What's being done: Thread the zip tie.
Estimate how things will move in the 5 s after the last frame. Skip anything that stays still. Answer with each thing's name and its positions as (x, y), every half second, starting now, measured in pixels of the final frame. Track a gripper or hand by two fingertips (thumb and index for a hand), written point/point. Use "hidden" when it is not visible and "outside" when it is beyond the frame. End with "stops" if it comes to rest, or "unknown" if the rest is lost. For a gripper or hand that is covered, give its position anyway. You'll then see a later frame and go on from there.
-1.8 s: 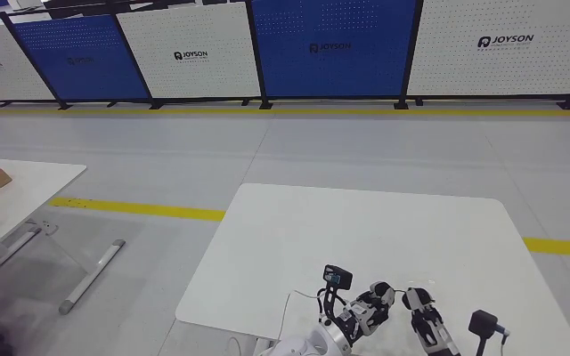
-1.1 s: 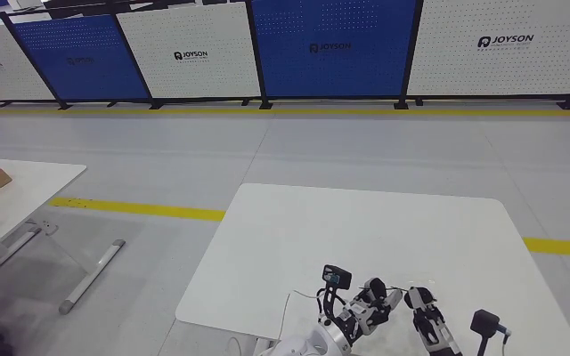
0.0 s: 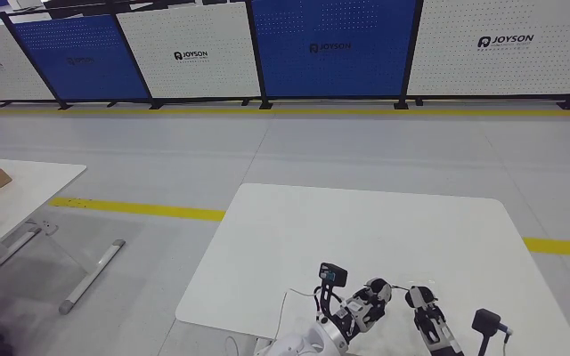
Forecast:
black zip tie: (399, 287) (400, 288) (400, 288) (400, 290) (393, 274) (391, 269) (394, 270) (400, 273) (405, 276) stops
robot's left gripper: (391, 284)/(392, 284) (385, 280)/(401, 288) (389, 282)/(397, 285) (398, 290)/(399, 291) (385, 272)/(386, 273) (379, 264)/(379, 264) (381, 264)/(381, 264) (390, 268)/(390, 268) (396, 271)/(396, 271) (399, 273)/(399, 272) (400, 273)/(400, 273)
robot's right gripper: (410, 286)/(411, 286) (412, 286)/(412, 286) (413, 286)/(413, 286) (409, 287)/(410, 287) (406, 291)/(423, 290) (409, 295)/(431, 295) (409, 295)/(432, 294) (413, 301)/(458, 292) (401, 301)/(438, 291) (395, 297)/(432, 288) (400, 291)/(436, 287)

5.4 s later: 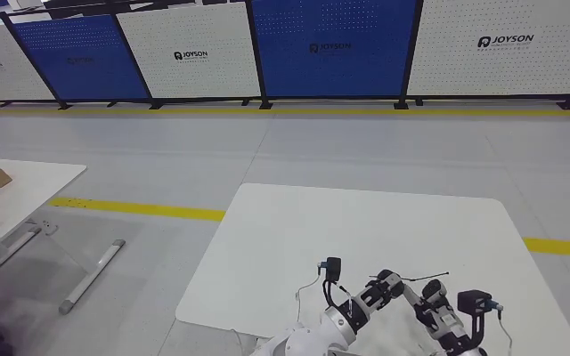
robot's left gripper: (400, 273)/(400, 273) (402, 275)/(402, 275) (404, 276)/(404, 276) (403, 277)/(403, 276) (404, 277)/(404, 277) (409, 278)/(409, 278) (407, 277)/(407, 277) (405, 277)/(405, 277) (407, 278)/(407, 278) (412, 281)/(413, 281) (416, 281)/(416, 281)
robot's right gripper: (399, 287)/(429, 283) (397, 286)/(417, 281) (401, 284)/(418, 280) (402, 283)/(416, 279) (407, 279)/(407, 279) (403, 280)/(403, 280) (403, 280)/(411, 278) (402, 281)/(413, 278) (410, 280)/(410, 279) (407, 280)/(407, 280) (404, 280)/(405, 280)

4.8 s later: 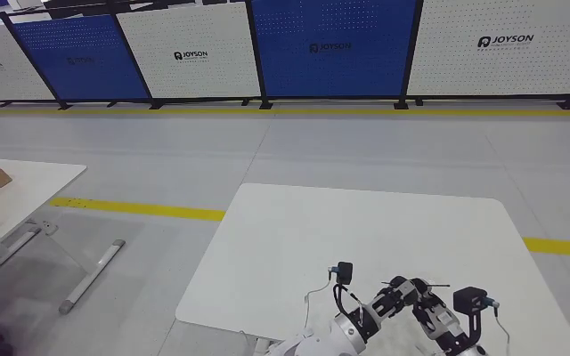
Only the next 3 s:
black zip tie: (416, 285) (411, 285) (405, 281) (398, 277) (367, 261) (352, 253) (338, 243)
robot's left gripper: (414, 281)/(414, 280) (416, 280)/(416, 280) (413, 277)/(413, 277) (406, 271)/(406, 271) (370, 252)/(370, 252) (355, 245)/(355, 244) (341, 235)/(341, 234)
robot's right gripper: (405, 280)/(405, 280) (402, 281)/(403, 281) (401, 282)/(401, 282) (399, 283)/(417, 278) (448, 287)/(474, 284) (467, 284)/(484, 286) (505, 276)/(506, 291)

